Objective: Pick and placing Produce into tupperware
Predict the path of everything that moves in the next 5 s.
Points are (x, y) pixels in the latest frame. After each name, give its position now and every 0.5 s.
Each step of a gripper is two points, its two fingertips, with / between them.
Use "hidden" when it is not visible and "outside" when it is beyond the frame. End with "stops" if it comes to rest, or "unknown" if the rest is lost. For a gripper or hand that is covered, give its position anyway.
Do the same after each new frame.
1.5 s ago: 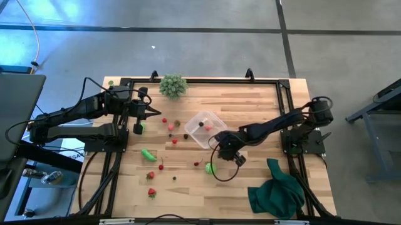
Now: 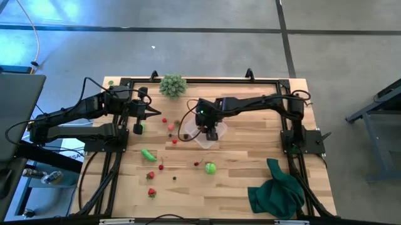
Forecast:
robot's right gripper: (203, 133)/(202, 128) (206, 136)/(205, 131) (215, 141)/(213, 137) (210, 140)/(209, 135) (210, 137)/(208, 130) (210, 134)/(208, 127) (213, 127)/(212, 120) (216, 127)/(222, 122) (215, 159)/(223, 158) (204, 162)/(212, 160) (206, 163)/(213, 162)

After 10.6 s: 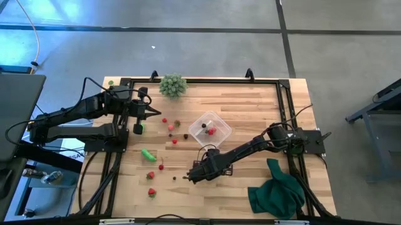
robot's right gripper: (206, 168)/(216, 169) (204, 169)/(213, 168) (200, 173)/(208, 169) (197, 171)/(205, 166) (204, 122)/(212, 118) (207, 132)/(213, 126) (204, 139)/(209, 133) (202, 138)/(207, 132) (201, 137)/(207, 131) stops

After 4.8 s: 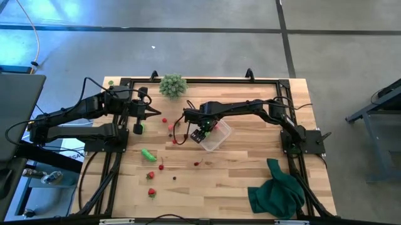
robot's right gripper: (201, 137)/(208, 130) (203, 134)/(209, 127) (204, 125)/(211, 116) (203, 153)/(207, 140) (192, 171)/(190, 160) (196, 169)/(194, 161) (197, 167)/(195, 159) (198, 168)/(197, 161) stops

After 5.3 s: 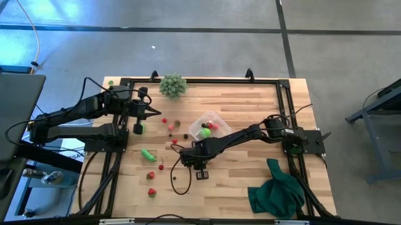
robot's right gripper: (196, 166)/(196, 164) (195, 168)/(195, 167) (186, 154)/(186, 153) (202, 135)/(202, 134) (209, 135)/(209, 134) (212, 136)/(212, 135) (213, 137)/(214, 134) (212, 137)/(213, 134) (215, 125)/(216, 121) (225, 127)/(226, 123) (236, 135)/(236, 131)

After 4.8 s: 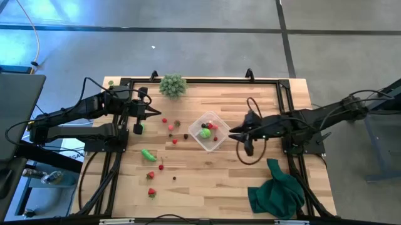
robot's left gripper: (161, 113)/(161, 113) (161, 113)/(161, 113) (161, 113)/(161, 113) (161, 113)/(161, 113) (161, 113)/(161, 113) (161, 113)/(161, 113) (161, 116)/(161, 116) (162, 116)/(162, 116) (142, 110)/(142, 110) (133, 113)/(133, 113) (129, 126)/(129, 126)
robot's right gripper: (229, 136)/(230, 132) (244, 128)/(244, 127) (247, 128)/(248, 127) (248, 119)/(248, 118) (251, 118)/(251, 118) stops

